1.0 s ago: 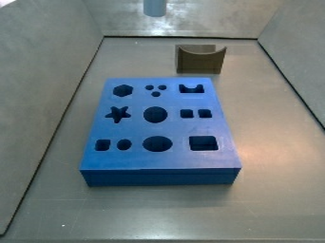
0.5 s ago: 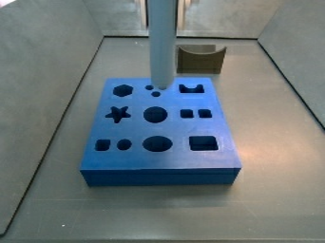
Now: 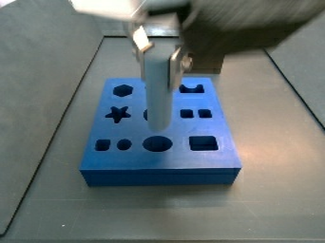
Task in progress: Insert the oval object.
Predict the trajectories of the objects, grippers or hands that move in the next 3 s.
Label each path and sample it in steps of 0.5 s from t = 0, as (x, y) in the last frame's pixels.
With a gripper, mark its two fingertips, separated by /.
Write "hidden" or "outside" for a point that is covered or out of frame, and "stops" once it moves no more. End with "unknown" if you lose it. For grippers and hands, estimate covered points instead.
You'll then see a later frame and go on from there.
gray-blue oval peg: (158, 88) (154, 103) (153, 109) (165, 117) (169, 121) hidden hidden
robot gripper: (144, 79)/(173, 89) (146, 90)/(166, 106) (148, 95)/(160, 116) (164, 102)/(168, 124) (162, 109)/(161, 132) (151, 120)/(148, 143) (152, 127)/(150, 149)

